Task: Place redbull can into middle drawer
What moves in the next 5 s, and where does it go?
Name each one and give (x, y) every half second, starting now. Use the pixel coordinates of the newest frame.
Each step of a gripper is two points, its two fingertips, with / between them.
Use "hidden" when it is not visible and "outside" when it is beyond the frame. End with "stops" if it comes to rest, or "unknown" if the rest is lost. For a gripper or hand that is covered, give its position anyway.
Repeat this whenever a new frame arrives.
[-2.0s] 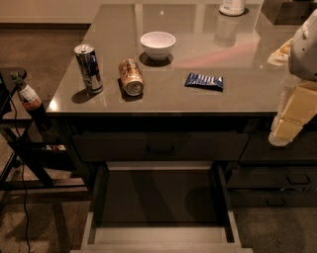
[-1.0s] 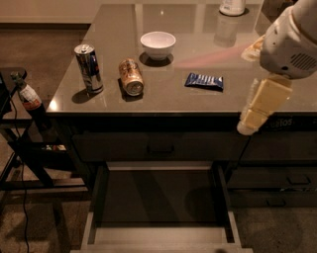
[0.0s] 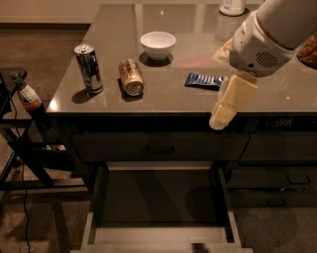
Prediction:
robot gripper with yellow fingers: (215, 125)/(215, 57) (191, 111)/(198, 48) (177, 97)/(187, 37) (167, 89)/(180, 30) (147, 86)/(162, 29) (131, 83)/(146, 27) (125, 85)/(140, 31) (112, 86)/(124, 34) (107, 87)/(118, 37) (100, 90)/(111, 41) (94, 88)/(104, 41)

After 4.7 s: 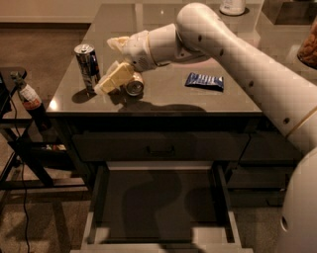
blue and silver Red Bull can: (89, 69) (89, 69) (89, 69) (89, 69) (89, 67) (89, 66) (88, 67) (87, 68) (86, 69) (89, 78) (93, 87)
robot gripper with yellow fingers: (98, 90)/(109, 42) (92, 87)/(101, 40) (88, 83)/(96, 39) (84, 78)/(91, 41) (83, 72)/(89, 43) (82, 67)/(89, 45) (81, 68)/(88, 46) (80, 69)/(87, 46) (78, 71)/(86, 46) (80, 80)/(89, 55) (82, 90)/(92, 63)

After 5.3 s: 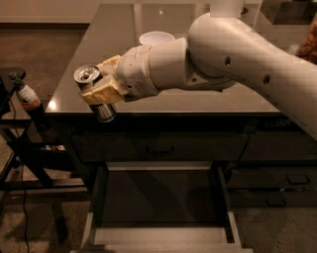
blue and silver Red Bull can: (95, 93) (103, 104) (114, 125) (126, 151) (129, 168) (128, 190) (131, 192) (132, 193) (133, 197) (136, 197) (138, 198)
robot gripper with yellow fingers: (84, 96)/(94, 69) (93, 109)/(102, 80) (103, 130)/(114, 101) (114, 154)/(127, 128) (118, 172)/(132, 148) (117, 191)/(131, 171) (121, 193)/(136, 175) (121, 194)/(136, 177) (123, 197)/(138, 182) (126, 197)/(141, 183) (128, 198)/(143, 185)

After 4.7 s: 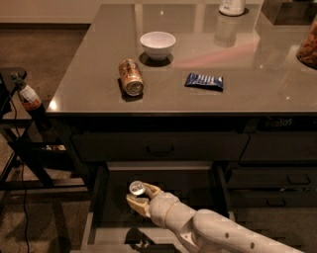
blue and silver Red Bull can: (137, 198) (138, 199) (138, 200) (140, 199) (142, 200) (143, 201) (145, 202) (147, 204) (150, 206) stops
robot gripper with yellow fingers: (127, 197)/(142, 184) (128, 198)/(143, 185) (128, 199)/(144, 187) (131, 198)/(147, 187) (133, 198)/(148, 188) (135, 200)/(150, 189) (137, 202)/(151, 191) (139, 203)/(154, 193) (142, 206)/(157, 195) stops

